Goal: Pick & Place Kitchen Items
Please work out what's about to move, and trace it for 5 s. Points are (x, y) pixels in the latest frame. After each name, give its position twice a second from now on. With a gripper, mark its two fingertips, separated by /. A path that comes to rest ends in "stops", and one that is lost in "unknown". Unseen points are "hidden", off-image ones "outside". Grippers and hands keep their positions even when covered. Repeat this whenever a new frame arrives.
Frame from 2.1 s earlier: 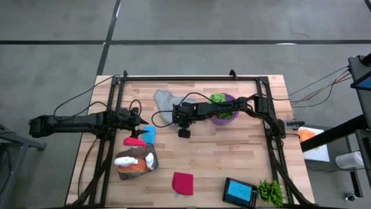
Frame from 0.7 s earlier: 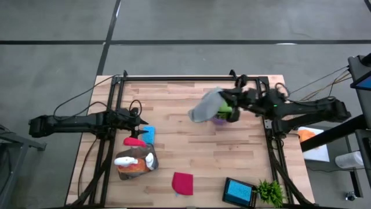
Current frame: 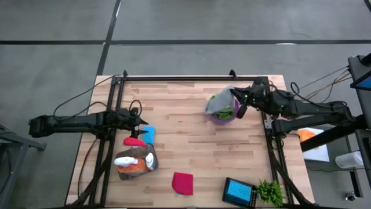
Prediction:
gray cloth: (221, 102) (217, 105) (219, 105) (216, 104) (213, 101) (213, 100) (213, 99) (214, 99) stops
purple basket: (223, 109) (223, 109) (222, 107) (219, 105) (216, 102) stops
robot's right gripper: (229, 89)/(229, 89) (227, 100)/(227, 100) (222, 108)/(222, 108) (220, 110)/(220, 109) (219, 106)/(219, 106) (218, 104)/(218, 104) (218, 104)/(220, 101) (217, 106)/(223, 95) (216, 107)/(222, 96) (218, 100)/(224, 89) (203, 138)/(202, 124)

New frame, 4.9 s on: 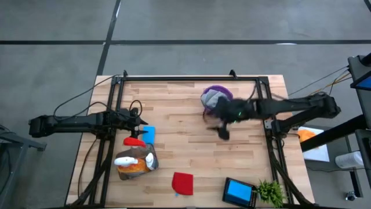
red cloth: (183, 183) (183, 183) (183, 183) (183, 183) (183, 183) (179, 186) (181, 174) (191, 152) (200, 129) (208, 116) (209, 113)
robot's right gripper: (206, 127)/(207, 114) (197, 184)/(191, 170) (187, 189)/(182, 176) (188, 185)/(183, 173) (189, 183)/(187, 177) (188, 180)/(188, 180) (177, 191)/(177, 191) (179, 172)/(179, 172) (197, 136)/(197, 136) (210, 116)/(210, 116) (211, 114)/(211, 114)

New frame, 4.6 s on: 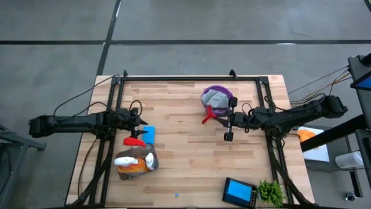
red cloth: (209, 115) (209, 112) (209, 109) (209, 99) (211, 94) (213, 97) stops
robot's right gripper: (210, 116)/(210, 116) (211, 113)/(211, 113) (210, 111)/(210, 111) (210, 102)/(210, 102) (217, 93)/(217, 93) (220, 99)/(220, 99) (219, 99)/(219, 98) (220, 101)/(224, 92) (212, 104)/(216, 92) (229, 110)/(232, 96) (243, 121)/(243, 106)

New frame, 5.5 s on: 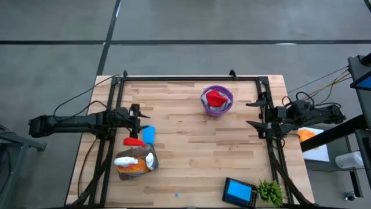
robot's left gripper: (150, 118)/(149, 126) (154, 117)/(154, 124) (154, 118)/(154, 125) (154, 117)/(155, 123) (154, 116)/(155, 120) (156, 120)/(157, 123) (158, 118)/(161, 123) (157, 119)/(162, 128) (152, 121)/(157, 132) (148, 116)/(152, 128) (144, 121)/(148, 131)
robot's right gripper: (245, 121)/(245, 106) (244, 121)/(244, 107) (237, 125)/(236, 110) (234, 125)/(234, 111) (234, 125)/(234, 111) (227, 131)/(226, 117) (226, 126)/(227, 113) stops

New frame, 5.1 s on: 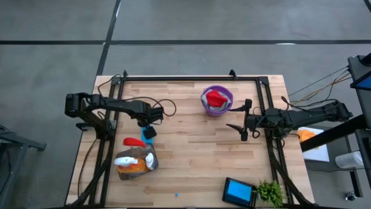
blue sponge: (147, 134) (153, 125) (157, 121) (157, 121) (157, 121) (158, 119) (163, 118) (171, 118) (183, 136) (189, 149) (189, 149)
robot's left gripper: (144, 122)/(148, 130) (154, 109)/(158, 114) (167, 115)/(169, 121) (163, 124)/(167, 133) (158, 122)/(162, 132) (158, 124)/(161, 133) (162, 126)/(162, 126) (171, 126)/(171, 126) (180, 119)/(180, 119) (184, 131)/(184, 131) (194, 133)/(192, 137)
robot's right gripper: (226, 124)/(227, 111) (226, 124)/(227, 111) (226, 123)/(227, 110) (225, 122)/(227, 110) (226, 122)/(228, 109) (226, 121)/(228, 108) (226, 121)/(228, 108) (226, 121)/(228, 109) (225, 129)/(225, 116) (224, 129)/(224, 116) (215, 138)/(213, 125)

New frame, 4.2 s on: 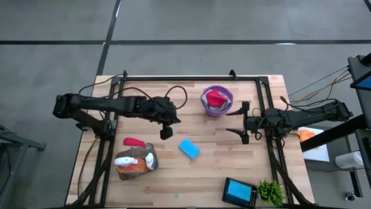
blue sponge: (189, 149) (189, 149) (189, 149) (189, 149) (189, 149) (189, 149) (189, 149) (190, 148) (191, 148) (192, 148) (198, 155)
clear spray bottle with red trigger: (137, 152) (137, 152) (137, 152) (133, 151) (127, 153) (123, 156) stops
robot's left gripper: (180, 120)/(180, 120) (187, 131)/(187, 132) (191, 133)/(189, 138) (170, 127)/(169, 131) (156, 123)/(156, 128) (154, 123)/(153, 127) (150, 124)/(149, 128) (151, 119)/(151, 123) stops
robot's right gripper: (225, 129)/(225, 116) (221, 132)/(220, 119) (212, 141)/(210, 127) (211, 148)/(208, 135) (201, 154)/(198, 142) (199, 158)/(196, 145) (203, 159)/(199, 147) (197, 160)/(193, 149) (196, 157)/(193, 151) (197, 152)/(197, 152) (202, 163)/(202, 163)

